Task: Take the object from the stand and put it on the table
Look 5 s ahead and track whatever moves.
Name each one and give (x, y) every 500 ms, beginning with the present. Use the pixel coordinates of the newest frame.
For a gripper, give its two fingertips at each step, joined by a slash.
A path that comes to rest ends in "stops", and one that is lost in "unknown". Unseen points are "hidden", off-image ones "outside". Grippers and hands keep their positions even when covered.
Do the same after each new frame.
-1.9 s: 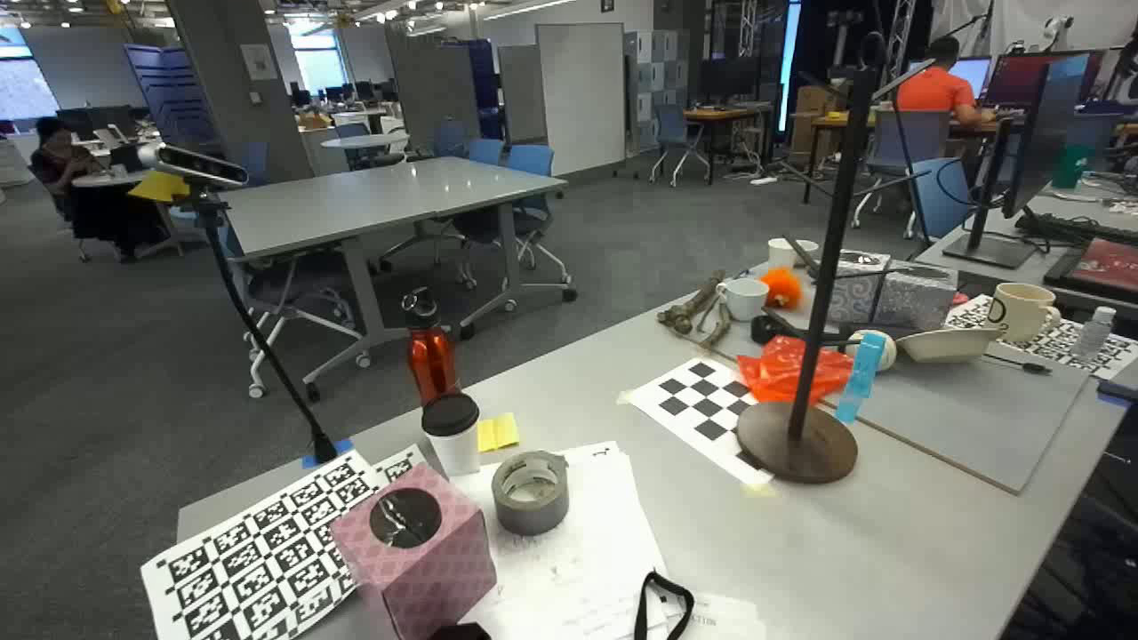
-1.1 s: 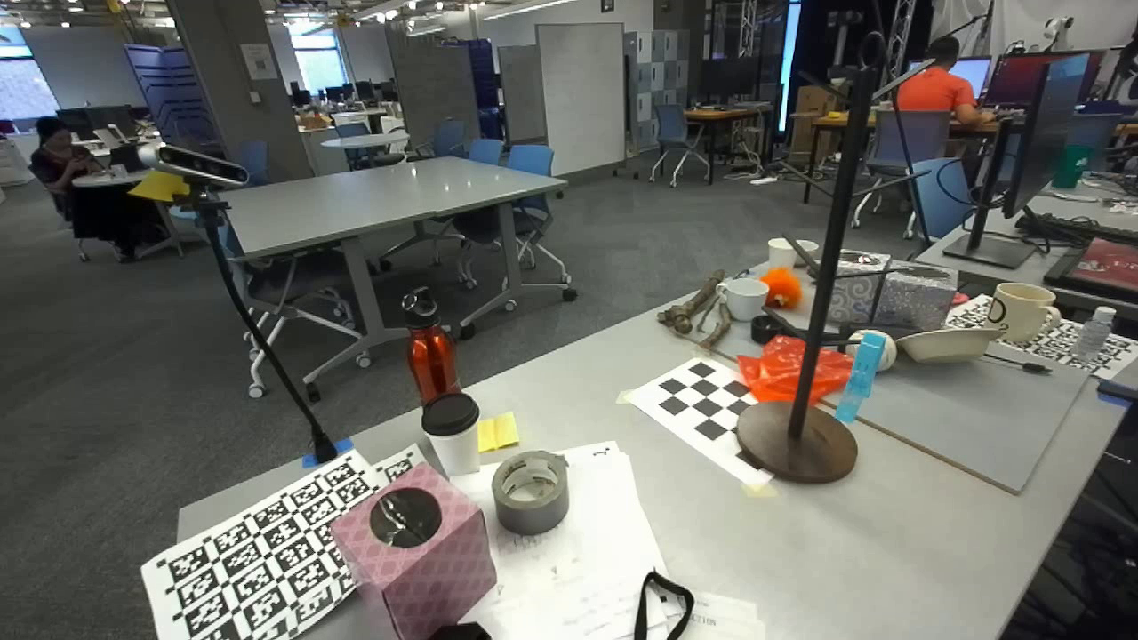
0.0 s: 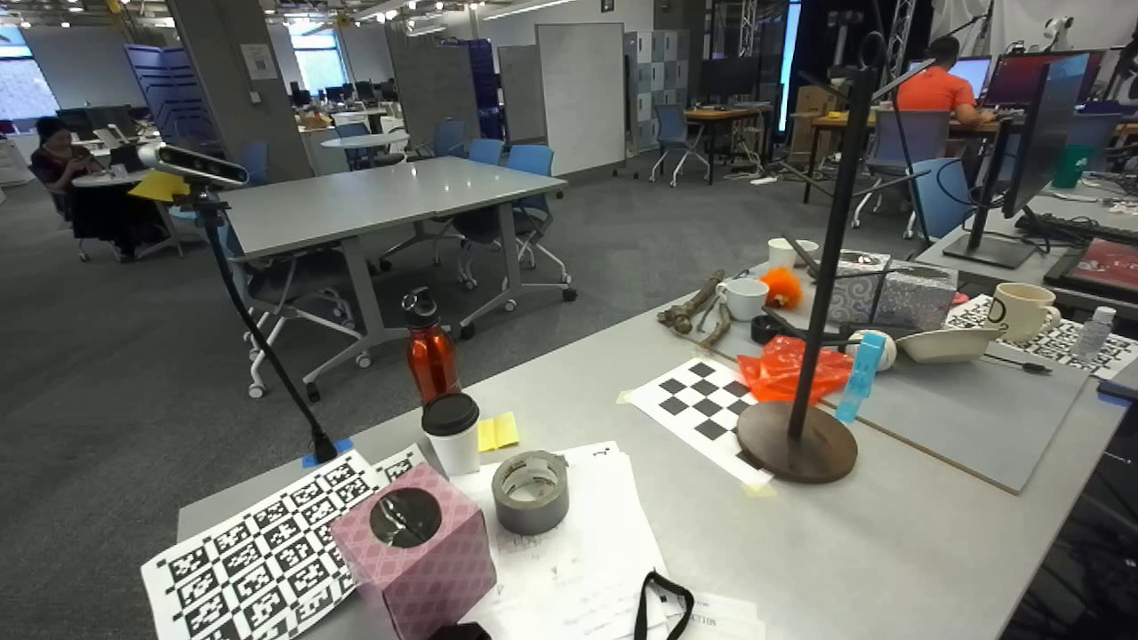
gripper: outside outside outside (1093, 342)/(1067, 369) (1074, 345)/(1046, 373) (1023, 346)/(996, 373) (971, 358)/(940, 384) (968, 365)/(938, 392) (939, 356)/(912, 382) (928, 359)/(904, 382) (925, 363)/(901, 386)

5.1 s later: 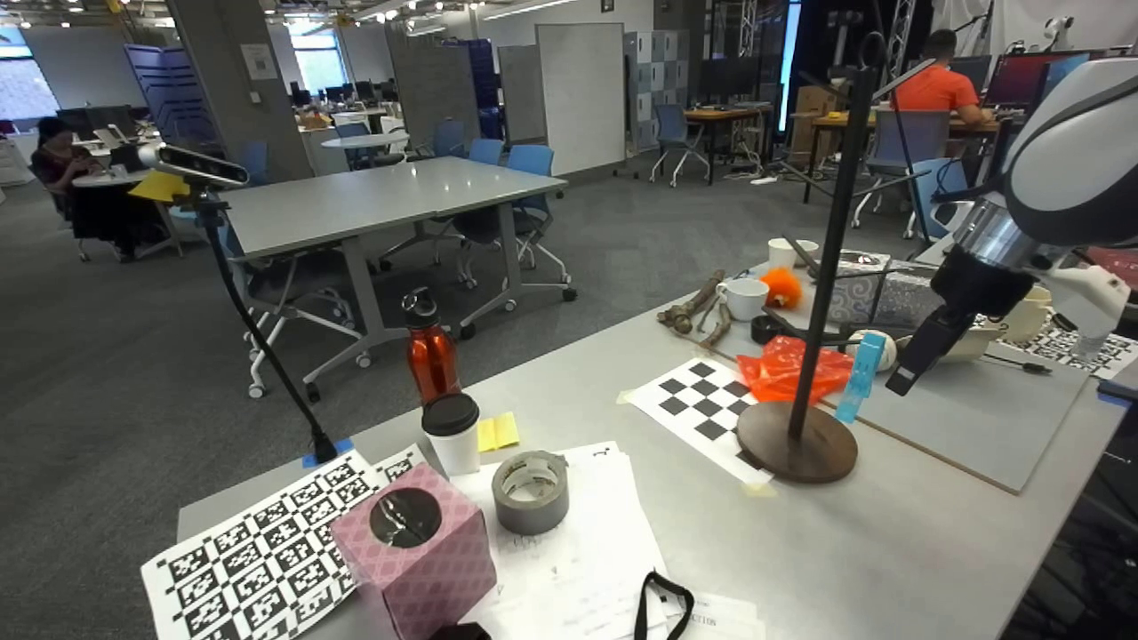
blue plastic clamp: (861, 377) (861, 377) (861, 377) (861, 377) (861, 377) (862, 377) (869, 372) (878, 366) (892, 363) (911, 362) (930, 361)
gripper: (921, 367)/(898, 391) (902, 361)/(876, 387) (890, 361)/(863, 387) (874, 360)/(848, 385) (866, 368)/(849, 384) (870, 368)/(852, 384) (876, 361)/(859, 377) (884, 353)/(867, 369) (900, 348)/(882, 365) (922, 340)/(903, 358) (938, 339)/(919, 359)

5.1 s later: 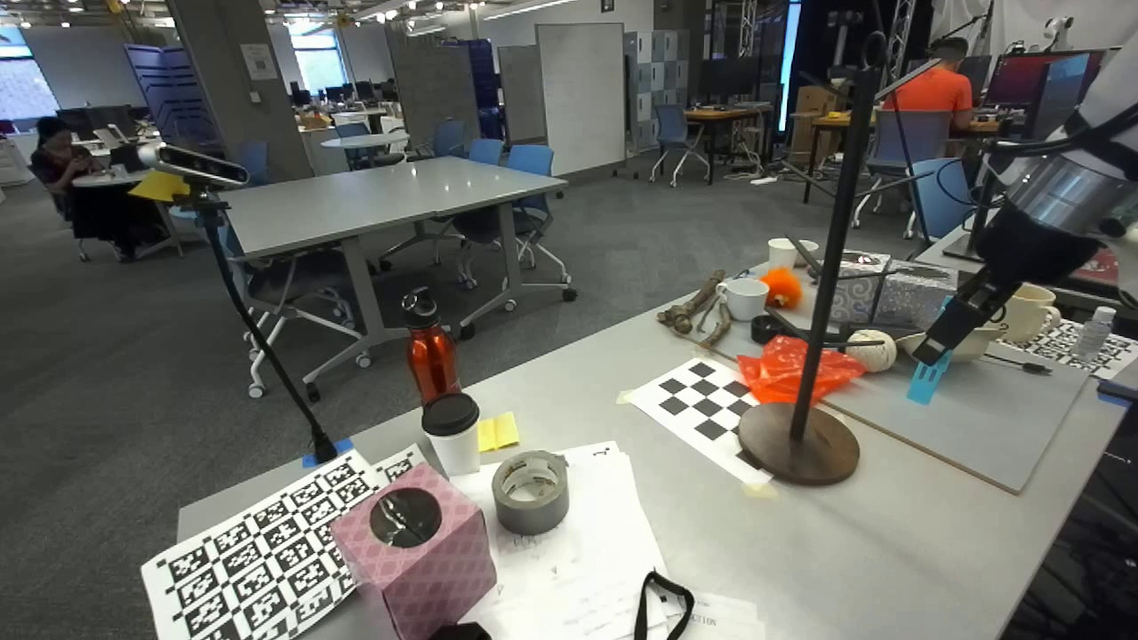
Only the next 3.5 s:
blue plastic clamp: (935, 361) (940, 357) (929, 389) (948, 481) (960, 488) stops
gripper: (943, 338)/(924, 358) (954, 313)/(934, 335) (968, 309)/(948, 341) (964, 368)/(955, 408) (972, 393)/(970, 402) (1010, 395)/(1009, 418) (1043, 345)/(1042, 402) (1048, 337)/(1046, 399)

